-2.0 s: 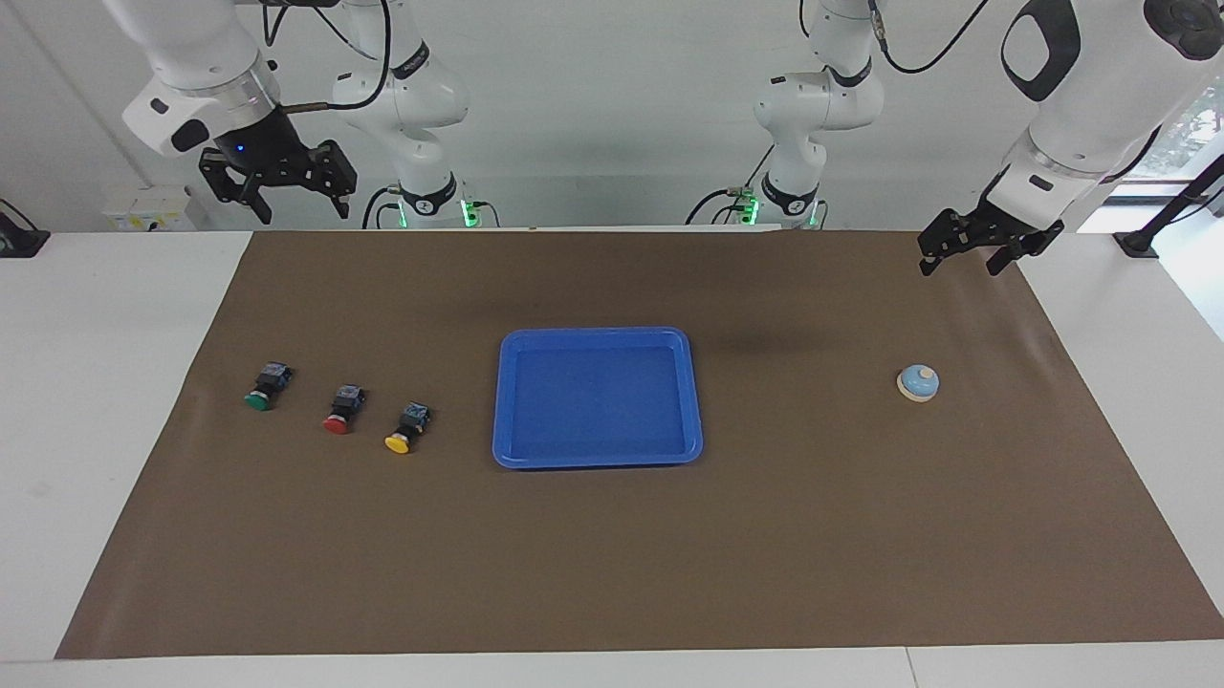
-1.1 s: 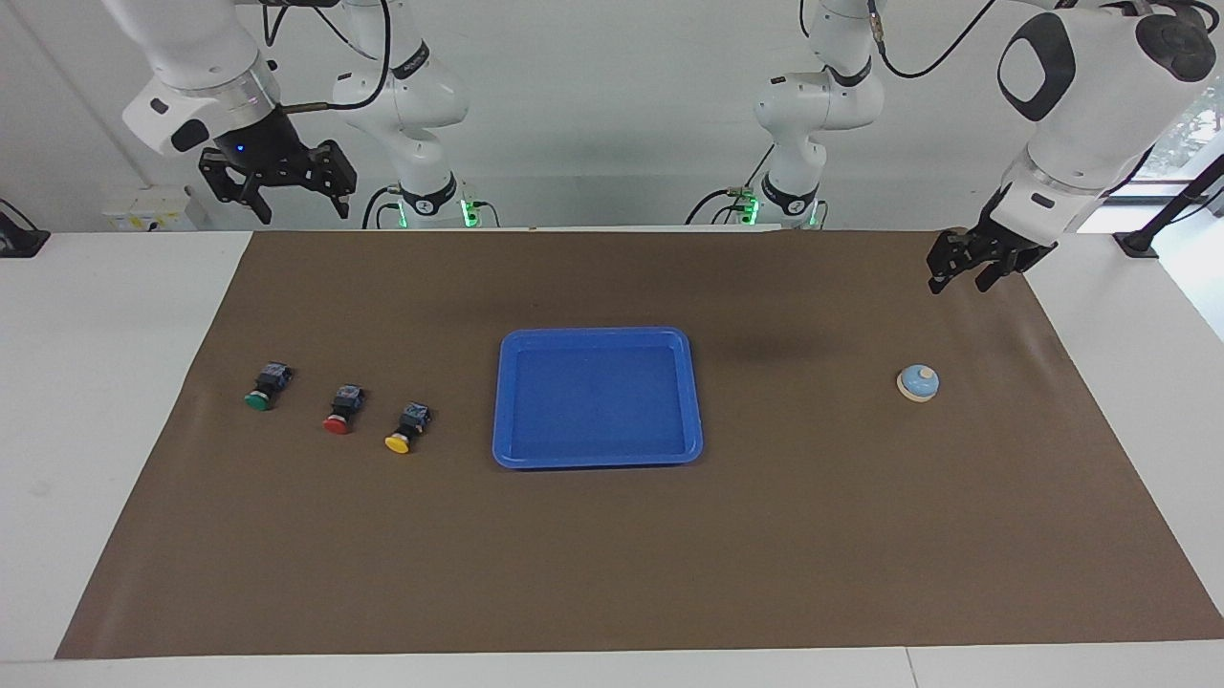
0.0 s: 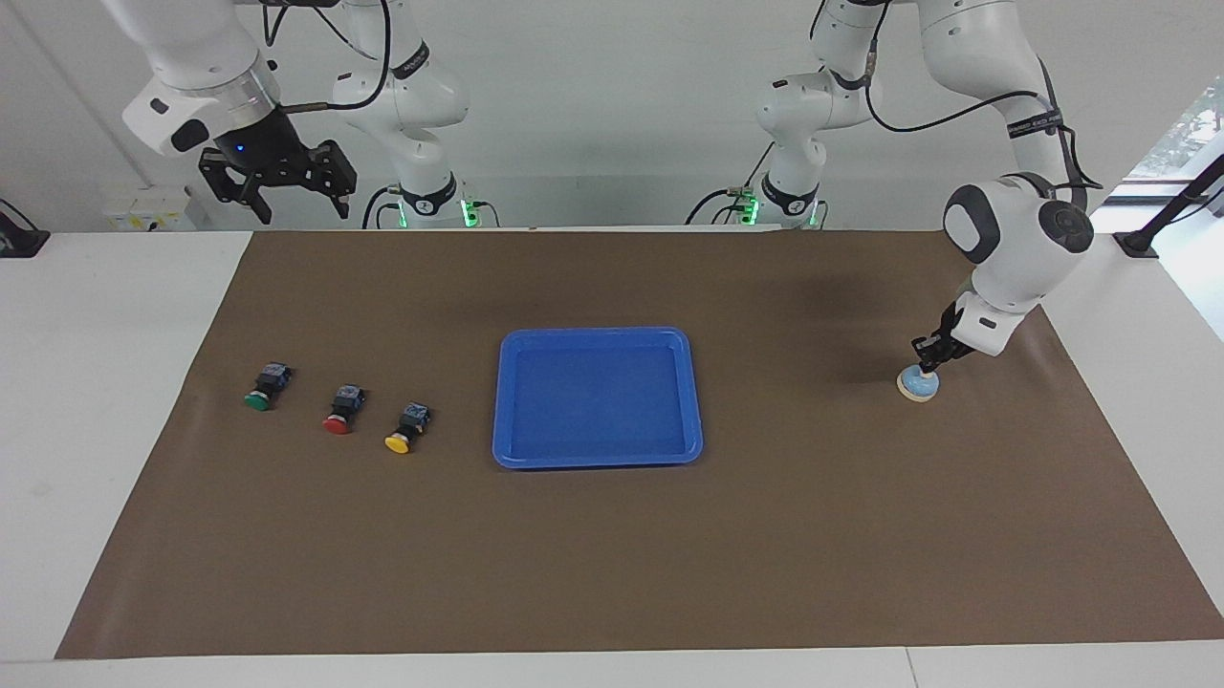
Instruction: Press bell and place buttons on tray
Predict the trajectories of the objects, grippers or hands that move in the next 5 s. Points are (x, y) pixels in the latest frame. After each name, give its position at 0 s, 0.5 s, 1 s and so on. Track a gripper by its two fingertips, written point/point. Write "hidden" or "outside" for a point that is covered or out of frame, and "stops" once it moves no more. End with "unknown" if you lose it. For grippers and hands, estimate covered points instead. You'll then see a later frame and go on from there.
robot's left gripper: (930, 368)/(931, 368) (934, 365)/(935, 365) (942, 314)/(956, 312) (916, 256)/(973, 253) stops
robot's right gripper: (270, 217)/(341, 212) (270, 217)/(341, 212) (269, 217)/(341, 212) (269, 217)/(341, 212) (254, 216)/(325, 213) (247, 215)/(318, 213) (296, 276)/(361, 276) (363, 373)/(419, 374) (387, 419)/(440, 418) (394, 430)/(432, 430) (404, 427)/(426, 427)

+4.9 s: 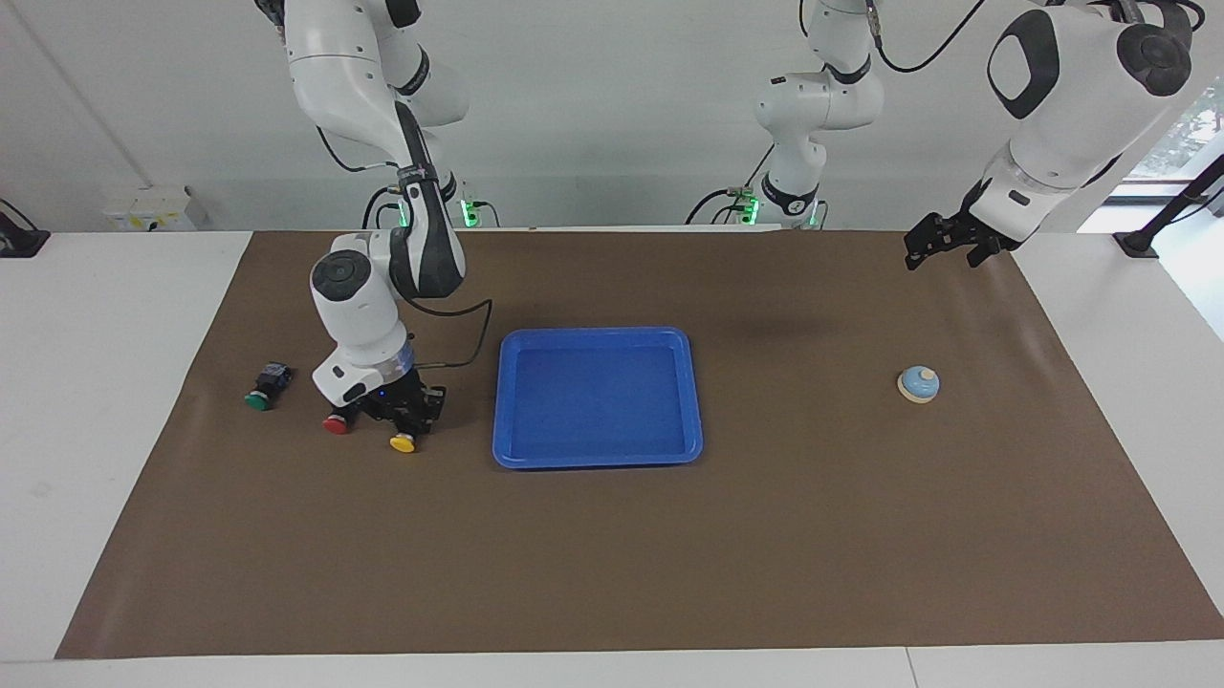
yellow push button: (407, 428) (486, 397) (529, 388) (542, 387) stops
red push button: (344, 409) (344, 409) (344, 409) (344, 409) (344, 409) (344, 409) (344, 409) (344, 409) (356, 406) (422, 394) (561, 362)
robot's right gripper: (403, 429)/(425, 429) (478, 395)/(502, 394) (519, 391)/(541, 391) (536, 386)/(557, 387) (505, 379)/(555, 385) (386, 380)/(442, 386) (319, 395)/(371, 401) (328, 405)/(377, 411) (348, 409)/(370, 411) (393, 401)/(417, 402) (554, 358)/(578, 361)

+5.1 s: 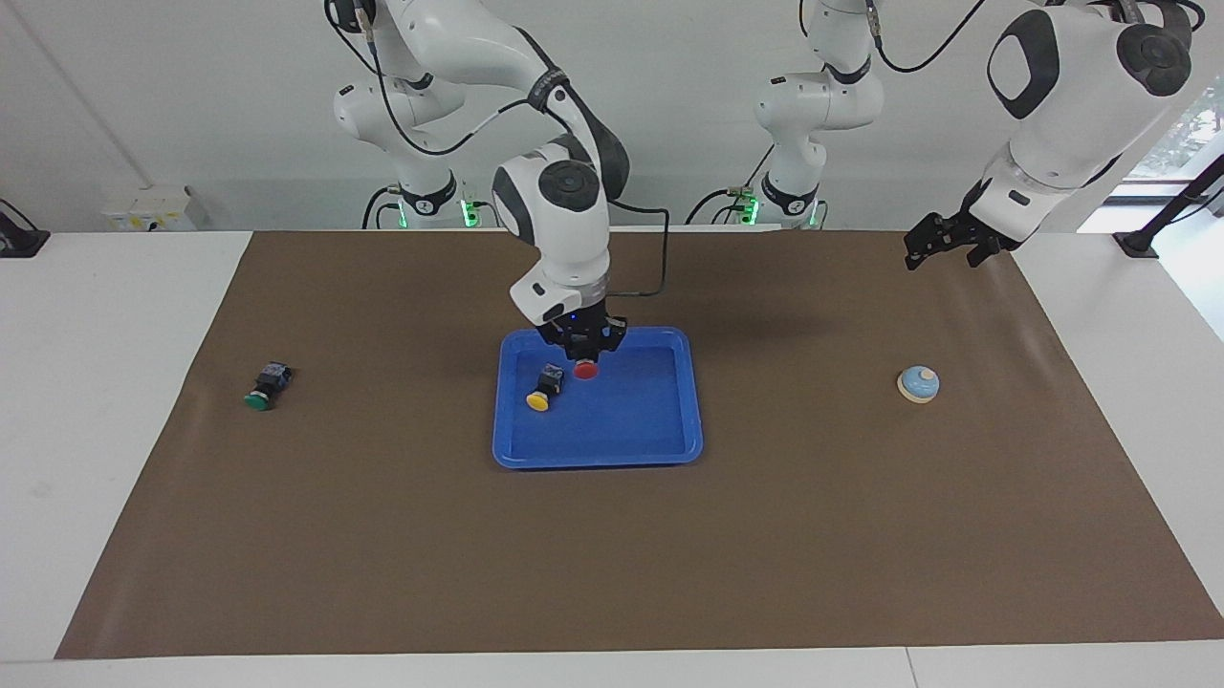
red push button: (585, 355) (609, 373) stops
green push button: (268, 386) (268, 386) (268, 386) (268, 386) (268, 386) (268, 386) (268, 386) (266, 386) (286, 384) (416, 370) (571, 349)
robot's right gripper: (571, 357)/(595, 360) (601, 382)/(622, 384) (580, 374)/(619, 383) (483, 355)/(536, 370) (319, 365)/(375, 375) (238, 374)/(290, 383) (242, 374)/(290, 384) (250, 378)/(287, 385) (279, 378)/(301, 380) (410, 361)/(435, 364) (574, 336)/(597, 340)

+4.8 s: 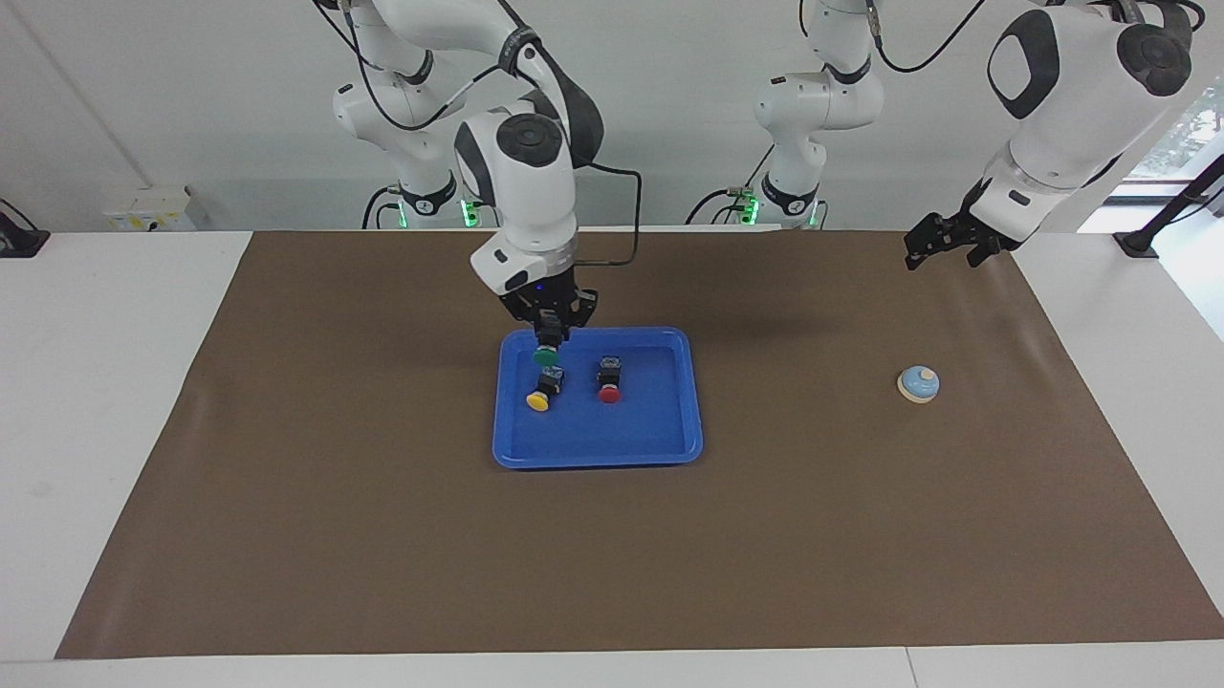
green push button: (549, 340) (621, 369) (644, 387) stops
robot's left gripper: (916, 262)/(973, 259) (916, 262)/(973, 259) (916, 262)/(973, 259) (916, 262)/(973, 259) (916, 262)/(973, 259) (916, 262)/(973, 259) (916, 262)/(973, 259) (913, 263)/(969, 260) (936, 272)/(954, 271) (955, 287)/(956, 287) (955, 341)/(956, 341)
robot's right gripper: (539, 335)/(563, 337) (626, 360)/(648, 364) (636, 387)/(658, 391) (635, 384)/(665, 389) (573, 363)/(627, 380) (401, 348)/(465, 352) (314, 283)/(382, 281) (311, 243)/(381, 240) (305, 243)/(374, 241) (287, 243)/(357, 242) (284, 241)/(353, 241)

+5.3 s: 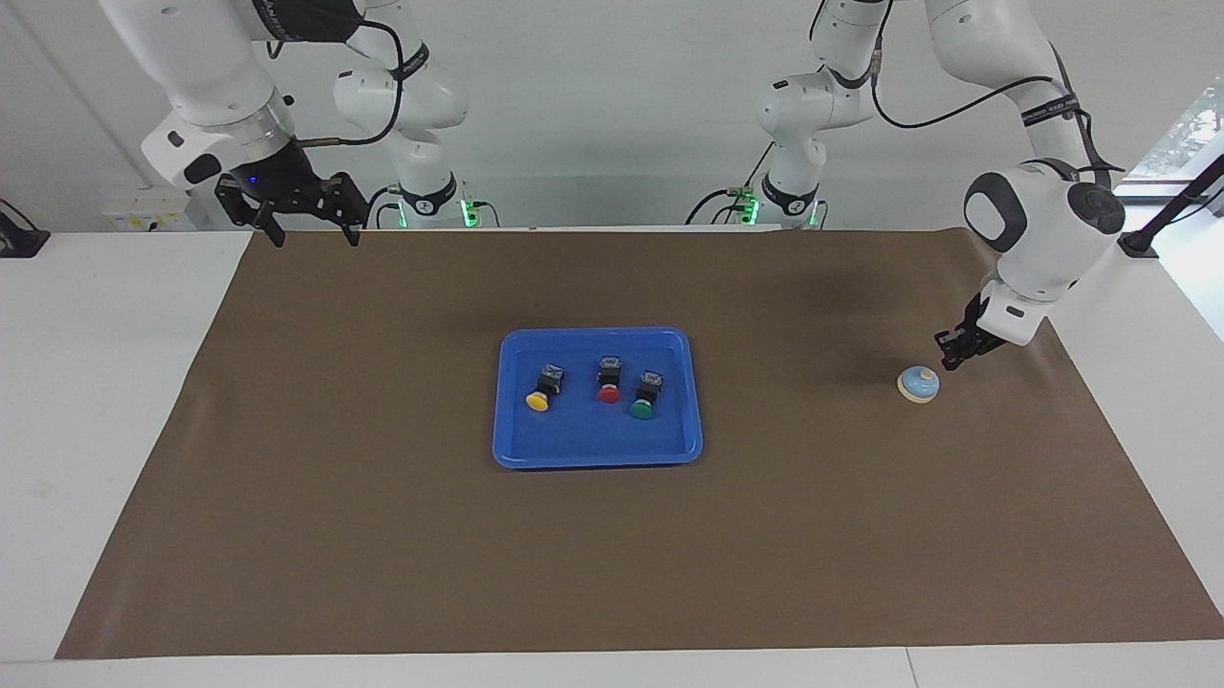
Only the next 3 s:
robot's left gripper: (953, 365)/(954, 365) (941, 378)/(941, 378) (957, 359)/(964, 357) (936, 283)/(990, 279) (914, 279)/(971, 277) (922, 277)/(979, 274) (929, 283)/(988, 280)

